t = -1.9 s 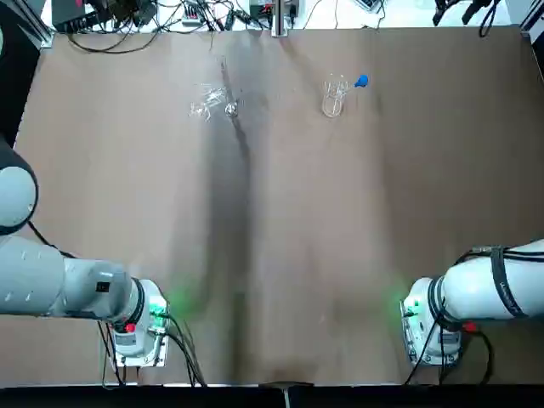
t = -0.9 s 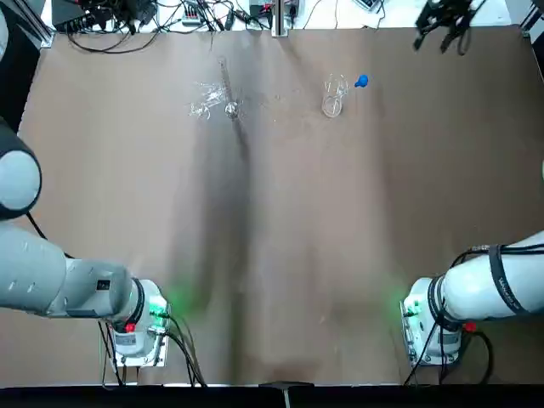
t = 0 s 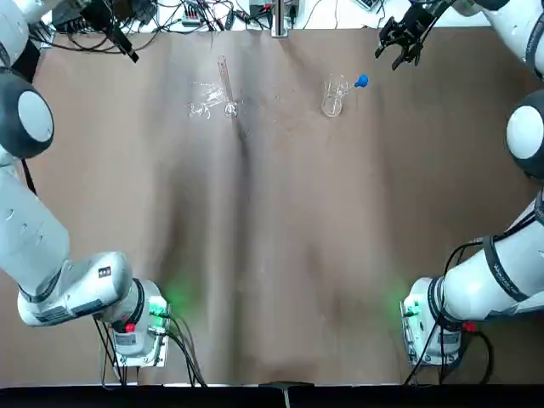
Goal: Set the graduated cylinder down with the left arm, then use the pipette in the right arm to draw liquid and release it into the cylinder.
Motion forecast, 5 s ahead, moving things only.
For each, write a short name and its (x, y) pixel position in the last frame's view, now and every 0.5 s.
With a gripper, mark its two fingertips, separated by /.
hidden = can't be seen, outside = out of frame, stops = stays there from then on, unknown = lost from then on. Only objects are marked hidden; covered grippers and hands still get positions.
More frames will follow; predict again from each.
clear graduated cylinder: (228, 88) (228, 88) (228, 88) (228, 88) (228, 88) (228, 88) (228, 88) (228, 88) (230, 86) (243, 85) (267, 85)
left gripper: (136, 61)/(130, 48) (153, 77)/(152, 59) (175, 94)/(177, 71) (199, 107)/(201, 82) (212, 106)/(213, 82) (225, 105)/(224, 82) (232, 104)/(231, 86) (233, 101)/(233, 89) (235, 97)/(235, 87) (248, 96)/(247, 86) (272, 98)/(271, 88)
right gripper: (377, 57)/(394, 69) (367, 67)/(382, 78) (360, 75)/(373, 85) (359, 79)/(370, 88) (359, 79)/(368, 86) (359, 78)/(367, 84) (360, 78)/(366, 82) (361, 77)/(366, 82) (358, 75)/(364, 80) (355, 74)/(360, 78) (352, 75)/(358, 78)

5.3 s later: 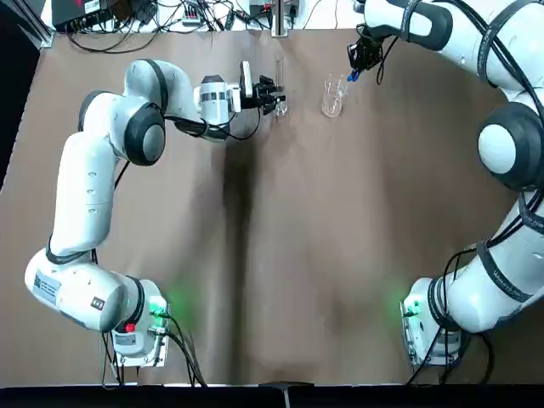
glass pipette with blue bulb: (343, 89) (342, 90) (342, 91) (342, 90) (342, 90) (343, 89) (343, 88) (346, 86) (349, 82) (350, 77) (351, 70)
left gripper: (285, 99)/(284, 88) (283, 103)/(280, 86) (281, 107)/(277, 83) (253, 90)/(250, 69) (222, 69)/(219, 53) (195, 55)/(187, 47) (170, 49)/(150, 50) (145, 40)/(115, 41) (136, 31)/(102, 31) stops
right gripper: (351, 75)/(356, 78) (351, 76)/(356, 79) (350, 77)/(355, 81) (351, 76)/(356, 80) (352, 75)/(357, 79) (353, 74)/(358, 78) (354, 74)/(360, 77) (357, 71)/(362, 74) (360, 66)/(365, 69) (362, 61)/(367, 64) (364, 53)/(369, 56)

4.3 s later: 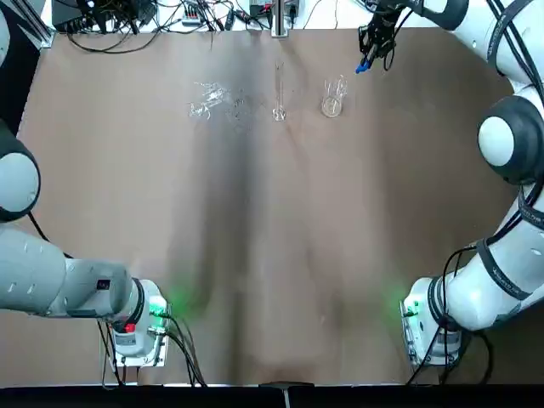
glass pipette with blue bulb: (349, 81) (351, 73) (352, 66) (352, 59) (350, 53) (347, 47) (338, 42) (330, 39) (321, 37) (310, 30) (304, 31)
right gripper: (361, 65)/(366, 68) (363, 57)/(368, 60) (366, 49)/(371, 52) (367, 41)/(372, 45) (366, 35)/(371, 38) (363, 29)/(369, 32) (354, 25)/(360, 29) (347, 21)/(353, 26) (339, 19)/(345, 23) (329, 12)/(335, 17) (324, 12)/(330, 17)

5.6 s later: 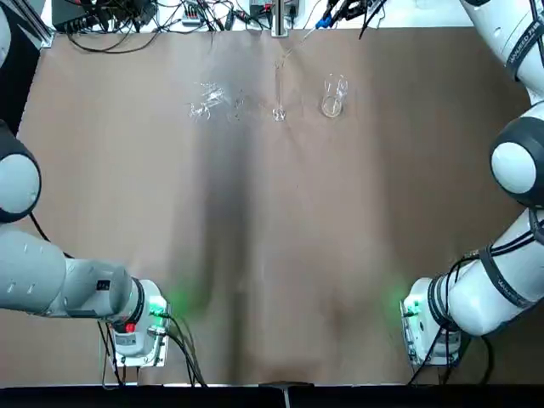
right gripper: (323, 19)/(329, 23) (319, 26)/(326, 30) (317, 30)/(324, 34) (317, 30)/(324, 34) (319, 30)/(324, 34) (320, 30)/(324, 34) (321, 31)/(325, 34) (321, 31)/(325, 34) (321, 31)/(325, 35) (323, 31)/(326, 34) (329, 27)/(332, 31)

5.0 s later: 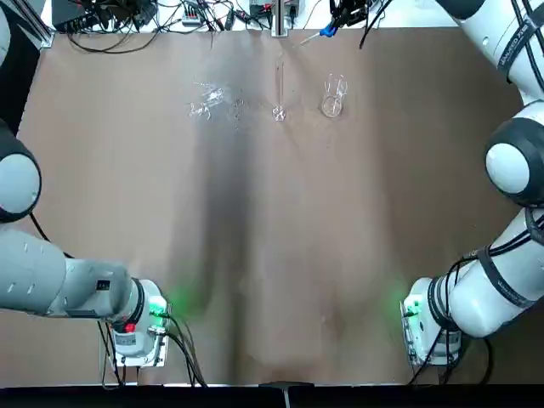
glass pipette with blue bulb: (307, 41) (319, 36) (346, 35) (353, 51) (360, 66) (355, 74) (350, 81) (345, 88) (343, 91) (343, 93) (347, 94)
right gripper: (329, 27)/(332, 31) (342, 23)/(345, 26) (369, 21)/(372, 25) (374, 36)/(378, 39) (379, 50)/(383, 54) (372, 58)/(376, 61) (365, 66)/(369, 69) (358, 73)/(363, 75) (355, 76)/(360, 78) (352, 79)/(361, 80) (353, 75)/(371, 75)

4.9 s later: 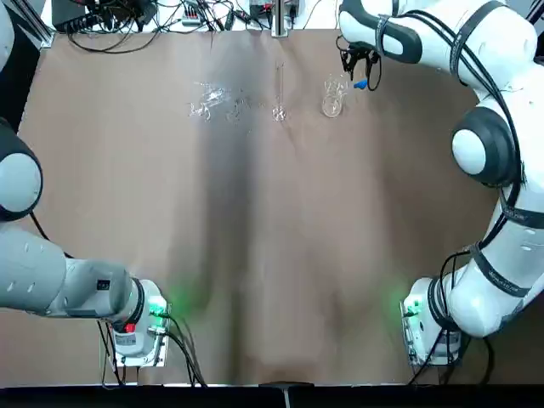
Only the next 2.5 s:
right gripper: (350, 80)/(368, 79) (359, 63)/(379, 63) (398, 44)/(422, 45) (430, 28)/(458, 29) (443, 17)/(473, 17) (450, 12)/(482, 11)

